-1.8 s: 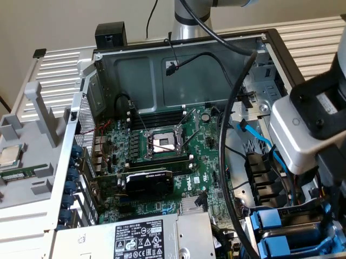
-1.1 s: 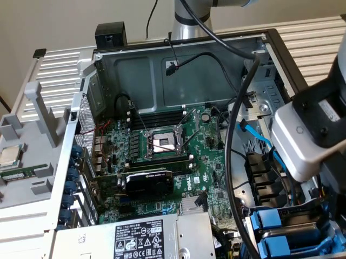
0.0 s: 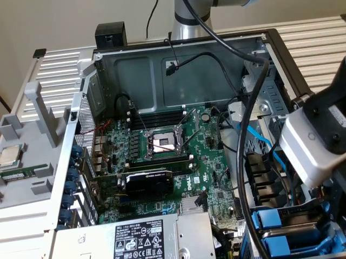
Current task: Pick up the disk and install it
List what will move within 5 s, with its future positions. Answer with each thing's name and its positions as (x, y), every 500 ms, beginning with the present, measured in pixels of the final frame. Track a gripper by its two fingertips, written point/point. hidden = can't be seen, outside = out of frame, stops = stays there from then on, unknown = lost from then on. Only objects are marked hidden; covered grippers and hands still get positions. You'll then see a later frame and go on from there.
black robot gripper: (295, 179)/(320, 226) (294, 179)/(318, 226) (293, 179)/(317, 226) (292, 180)/(316, 227) (292, 180)/(315, 227) (292, 180)/(315, 226) (293, 181)/(314, 225) (295, 184)/(312, 222) (297, 189)/(311, 219) (299, 193)/(310, 216) (299, 195)/(309, 214)

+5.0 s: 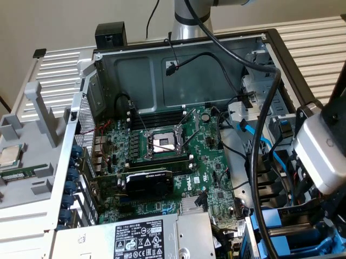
black robot gripper: (299, 195)/(309, 214) (299, 197)/(309, 213) (299, 198)/(308, 212) (298, 199)/(306, 212) (297, 200)/(304, 211) (297, 200)/(303, 211) (297, 200)/(304, 210) (298, 198)/(304, 209) (300, 197)/(306, 208) stops

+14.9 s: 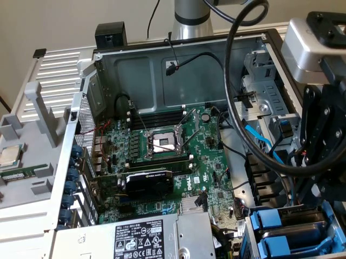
black robot gripper: (297, 201)/(303, 211) (297, 201)/(303, 211) (297, 202)/(302, 212) (297, 202)/(301, 212) (297, 202)/(301, 213) (296, 202)/(301, 213) (295, 202)/(300, 212) (292, 201)/(297, 212) stops

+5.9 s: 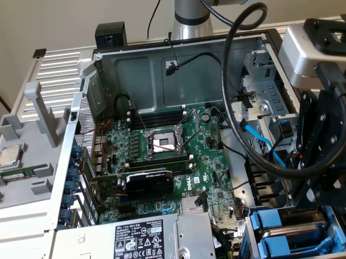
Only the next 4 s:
black robot gripper: (290, 200)/(295, 210) (290, 201)/(295, 211) (291, 201)/(295, 212) (292, 202)/(296, 213) (293, 203)/(298, 214) (294, 203)/(298, 214) (294, 205)/(299, 216) (295, 206)/(300, 217) (295, 208)/(300, 219)

